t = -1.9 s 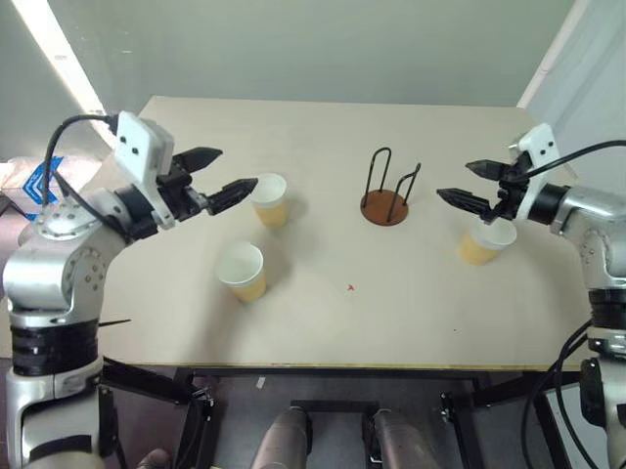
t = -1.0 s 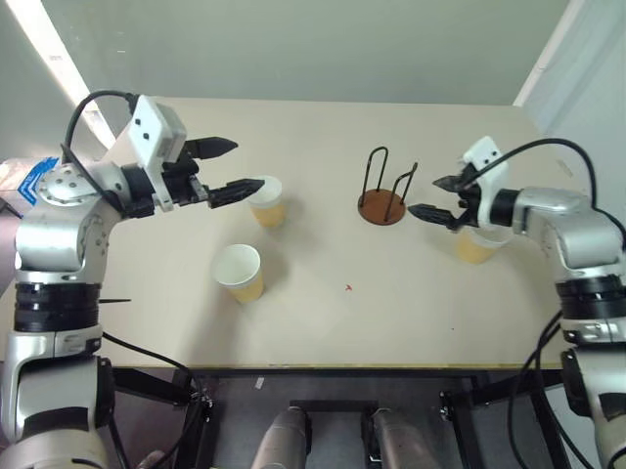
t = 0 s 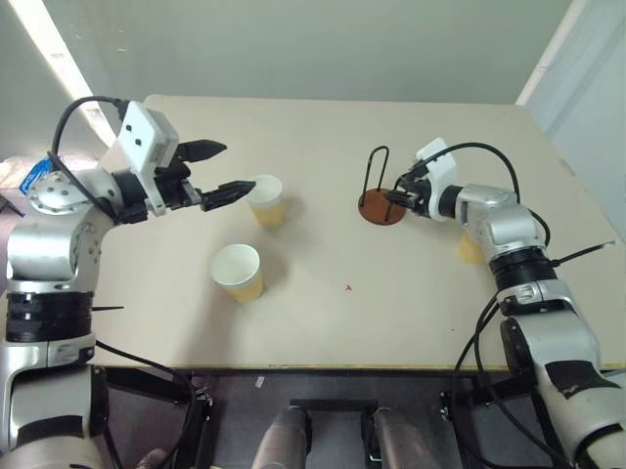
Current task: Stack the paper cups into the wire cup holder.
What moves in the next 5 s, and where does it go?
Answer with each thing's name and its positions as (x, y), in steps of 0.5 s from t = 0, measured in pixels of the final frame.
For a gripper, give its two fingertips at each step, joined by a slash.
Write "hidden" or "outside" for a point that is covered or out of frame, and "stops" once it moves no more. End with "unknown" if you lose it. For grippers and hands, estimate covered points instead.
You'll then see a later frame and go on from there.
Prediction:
wire cup holder with wooden base: (385, 192) (377, 227) (364, 268) (357, 271) (350, 274) (348, 275) (348, 275) (348, 275) (348, 275) (355, 275) (358, 275)
yellow paper cup: (241, 272) (238, 272) (237, 273) (237, 273) (237, 273) (237, 273) (237, 273) (247, 260) (295, 195) (335, 193) (347, 219)
left gripper: (227, 147)/(256, 183) (255, 191)/(270, 232) (285, 237)/(288, 282) (273, 246)/(274, 294) (262, 254)/(261, 305) (244, 254)/(245, 302) (241, 273)/(242, 295) (248, 262)/(256, 276) (288, 195)/(302, 215) (329, 192)/(340, 212) (343, 219)/(351, 238)
right gripper: (397, 183)/(383, 194) (391, 220)/(383, 229) (379, 262)/(377, 271) (392, 257)/(388, 278) (405, 253)/(399, 286) (411, 223)/(403, 258) (412, 216)/(405, 255) (424, 209)/(420, 252) (423, 213)/(424, 259) (435, 220)/(432, 267) (444, 227)/(437, 274)

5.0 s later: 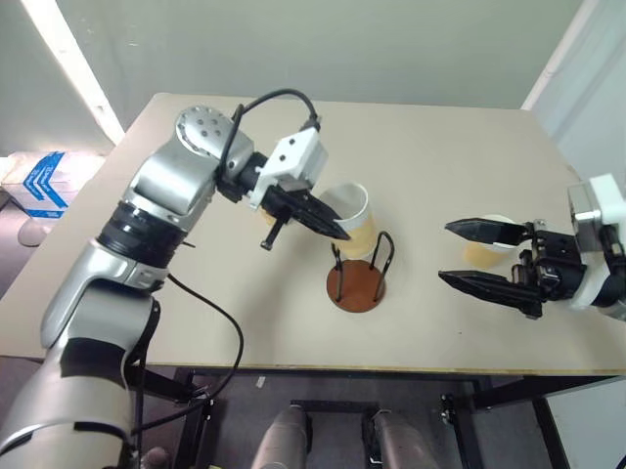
yellow paper cup: (347, 219) (367, 266) stops
yellow paper cup: (490, 241) (495, 241) (495, 241) (495, 241) (481, 216) (423, 217) (379, 229) (373, 236) (365, 255) stops
left gripper: (343, 219)/(351, 238) (377, 215)/(364, 257) (300, 138)/(314, 186) (286, 157)/(303, 202) (274, 165)/(289, 208) (275, 168)/(286, 212) (278, 171)/(288, 215) (279, 170)/(288, 214) (275, 168)/(288, 212) (265, 162)/(279, 206) (266, 175)/(277, 217)
right gripper: (444, 227)/(437, 274) (457, 216)/(444, 259) (493, 210)/(472, 246) (493, 231)/(482, 252) (488, 219)/(475, 236) (432, 226)/(421, 243) (388, 239)/(382, 255) (381, 245)/(377, 260) (369, 215)/(374, 248) (398, 192)/(393, 225) (405, 189)/(397, 220)

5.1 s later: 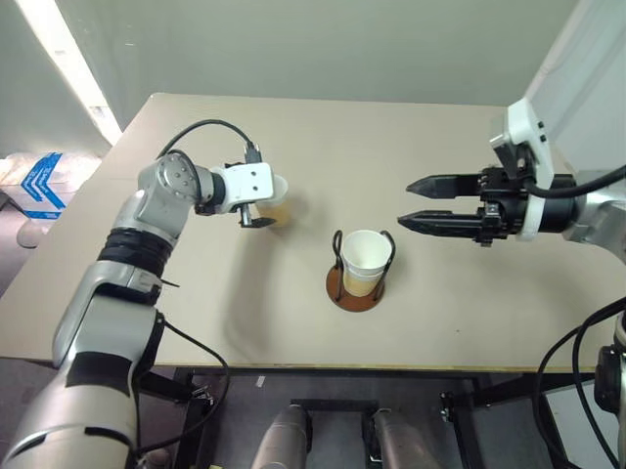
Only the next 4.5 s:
yellow paper cup: (271, 200) (272, 200) (274, 200) (329, 179) (365, 209) (367, 224) (376, 254) (374, 254) (374, 254) (367, 251)
left gripper: (267, 179)/(277, 221) (270, 192)/(278, 221) (276, 206)/(283, 221) (317, 180)/(335, 207) (349, 204)/(366, 236) (352, 219)/(364, 249) (403, 225)/(388, 251) (392, 112)/(389, 168) (237, 112)/(270, 142) (162, 149)/(206, 161)
right gripper: (405, 189)/(397, 220) (415, 191)/(407, 225) (427, 195)/(422, 234) (452, 223)/(450, 263) (462, 235)/(463, 280) (462, 225)/(460, 270) (459, 224)/(456, 269) (446, 200)/(446, 241) (462, 183)/(452, 210) (488, 195)/(472, 214)

